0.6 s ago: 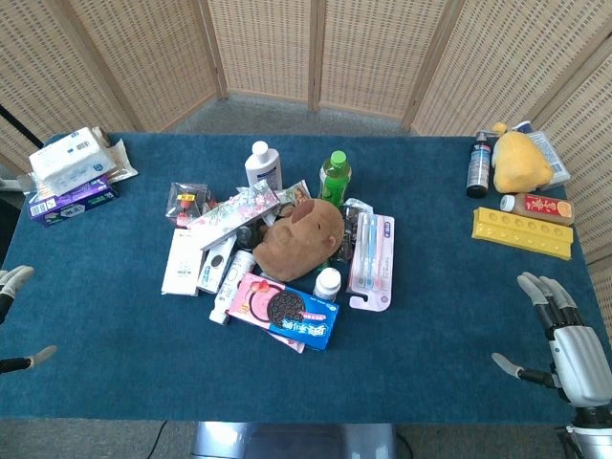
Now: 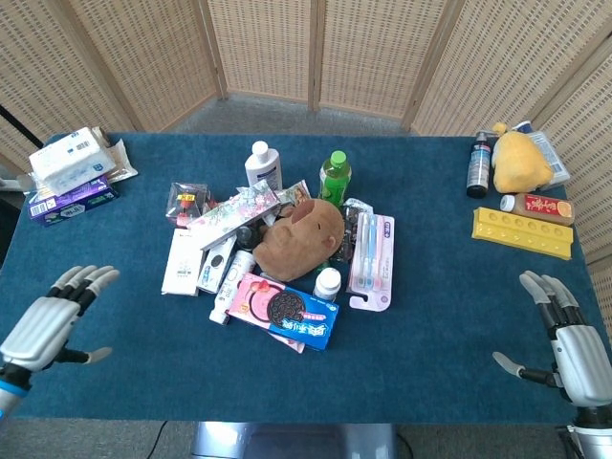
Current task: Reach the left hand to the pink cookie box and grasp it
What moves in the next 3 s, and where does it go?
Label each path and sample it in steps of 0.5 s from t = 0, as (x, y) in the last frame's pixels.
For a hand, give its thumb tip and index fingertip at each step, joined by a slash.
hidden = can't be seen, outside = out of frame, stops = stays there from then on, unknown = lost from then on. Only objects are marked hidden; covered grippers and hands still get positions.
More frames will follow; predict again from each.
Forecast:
pink and blue cookie box: (283, 311) (283, 311) (283, 311) (283, 311) (277, 312) (278, 293) (281, 280)
left robot hand: (112, 350)/(119, 273) (198, 336)/(229, 271) (246, 341)/(283, 283) (254, 341)/(293, 282) (251, 333)/(281, 283) (247, 318)/(276, 261) (246, 307)/(276, 244)
right robot hand: (493, 354)/(521, 275) (500, 351)/(531, 273) (508, 348)/(544, 269) stops

